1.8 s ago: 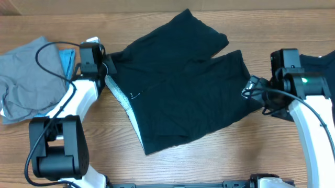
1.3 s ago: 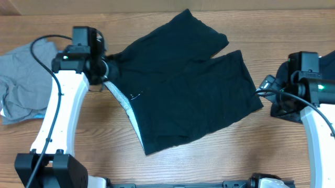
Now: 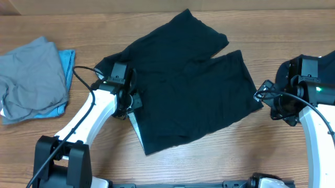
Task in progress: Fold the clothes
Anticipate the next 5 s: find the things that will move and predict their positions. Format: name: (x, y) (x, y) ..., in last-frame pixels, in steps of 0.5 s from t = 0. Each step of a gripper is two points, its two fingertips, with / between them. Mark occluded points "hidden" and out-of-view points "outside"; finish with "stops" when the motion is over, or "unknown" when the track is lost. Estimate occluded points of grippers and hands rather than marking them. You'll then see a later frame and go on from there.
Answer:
robot's left gripper: (128, 109)/(140, 105) (128, 110)/(141, 105) (131, 109)/(139, 105) (135, 107)/(136, 106) (133, 110)/(134, 110) (130, 114)/(130, 113) (127, 120)/(133, 117) (131, 133)/(148, 123) (140, 153)/(159, 147) (147, 161)/(159, 157) (140, 160)/(154, 156)

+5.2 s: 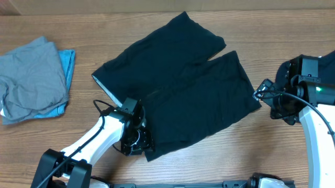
robot's left gripper: (141, 153)/(154, 150) (143, 155)/(151, 152) (142, 152)/(150, 150) (145, 153)/(152, 151) (145, 157)/(149, 156) (141, 163)/(142, 163) (147, 161)/(155, 160) (138, 163)/(148, 160) (141, 152)/(150, 150) (145, 156)/(153, 154) (150, 155)/(153, 154)

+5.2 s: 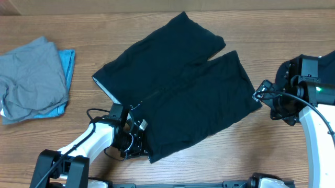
black shorts: (177, 88) (175, 94) stops
robot's left gripper: (151, 154)/(152, 154) (141, 166)/(142, 166) (136, 167)/(142, 165) (140, 126)/(149, 123) (131, 124)/(153, 115) stops
robot's right gripper: (255, 98)/(279, 114) (255, 98)/(279, 114) (250, 86)/(273, 99) (235, 57)/(254, 64) (230, 51)/(247, 56) (217, 51)/(234, 55) (214, 48)/(233, 52) (213, 50)/(232, 54) (213, 52)/(229, 55) (211, 53)/(225, 55) (213, 53)/(223, 55)

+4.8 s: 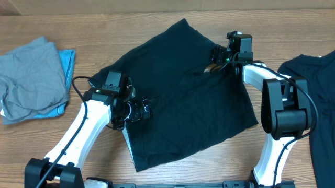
black shorts: (174, 96) (174, 96) (174, 96) (176, 96) (185, 94) (191, 93) (194, 93) stops
robot's right gripper: (213, 53)/(224, 55) (216, 54)/(224, 55) (219, 54)/(221, 54) (222, 54)/(222, 54) (235, 57)/(235, 57) (251, 65)/(251, 65) (243, 54)/(262, 66) (241, 50)/(264, 58) (279, 75)/(301, 94) (264, 107)/(282, 124) (261, 124)/(273, 142)

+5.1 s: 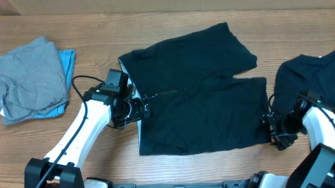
robot's left gripper: (129, 121)/(152, 113) (129, 121)/(152, 113) (129, 121)/(152, 113) (129, 121)/(152, 113) (129, 121)/(152, 113) (138, 120)/(145, 118) (138, 143)/(150, 140) (134, 150)/(142, 149) (141, 149)/(151, 148) (144, 155)/(144, 155) (145, 147)/(145, 147)
robot's right gripper: (259, 126)/(271, 144) (259, 135)/(267, 147) (263, 138)/(271, 150) (261, 137)/(271, 152) (262, 140)/(266, 145) (263, 140)/(263, 141) (263, 140)/(263, 140) (263, 140)/(263, 140) (263, 140)/(263, 140) (263, 142)/(263, 142) (263, 139)/(263, 139)

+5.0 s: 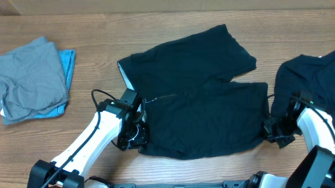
black shorts: (194, 96) (195, 92) (193, 96) (191, 93) (189, 87) (187, 84) (185, 83) (183, 82) (182, 82) stops
robot's left gripper: (145, 147)/(145, 147) (137, 142)/(137, 142) (130, 144)/(130, 144) (131, 136)/(131, 136) (126, 121)/(126, 121) (114, 97)/(114, 97) (110, 92)/(110, 92) (112, 85)/(112, 85) (107, 83)/(107, 83) (96, 85)/(111, 77) (108, 67)/(118, 63)
robot's right gripper: (263, 139)/(263, 139) (274, 122)/(274, 122) (281, 119)/(281, 119) (282, 110)/(282, 110) (270, 89)/(270, 89) (264, 67)/(265, 67) (254, 60)/(254, 60) (236, 51)/(236, 51) (231, 44)/(231, 45) (220, 34)/(237, 42) (216, 46)/(236, 53)

